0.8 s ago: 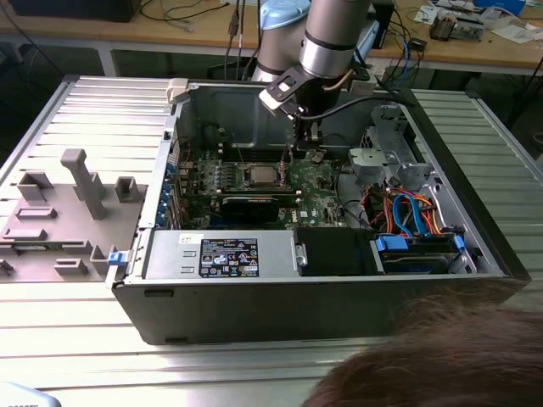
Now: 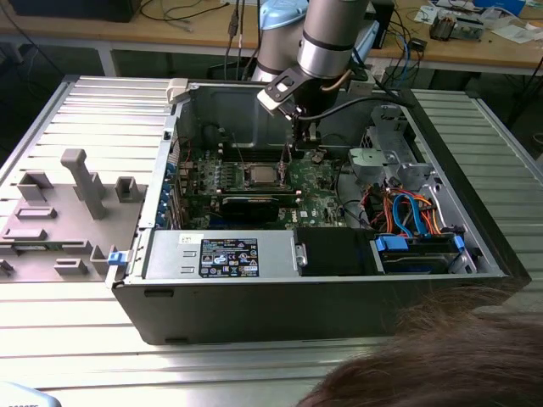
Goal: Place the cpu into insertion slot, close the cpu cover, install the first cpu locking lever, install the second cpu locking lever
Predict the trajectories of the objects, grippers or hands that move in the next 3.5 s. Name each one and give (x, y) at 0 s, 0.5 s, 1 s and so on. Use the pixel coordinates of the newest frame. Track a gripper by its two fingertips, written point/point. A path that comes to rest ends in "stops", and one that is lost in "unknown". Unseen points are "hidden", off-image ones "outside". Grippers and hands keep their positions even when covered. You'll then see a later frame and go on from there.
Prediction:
metal CPU socket cover: (283, 165) (278, 166) (274, 168) (270, 170) (266, 171) stops
gripper: (296, 157)/(296, 157) (294, 157)/(294, 157) (291, 157)/(291, 157) (289, 157)/(289, 157) (280, 159)/(280, 159) (273, 162)/(273, 161) (271, 165)/(271, 165) (270, 168)/(270, 168)

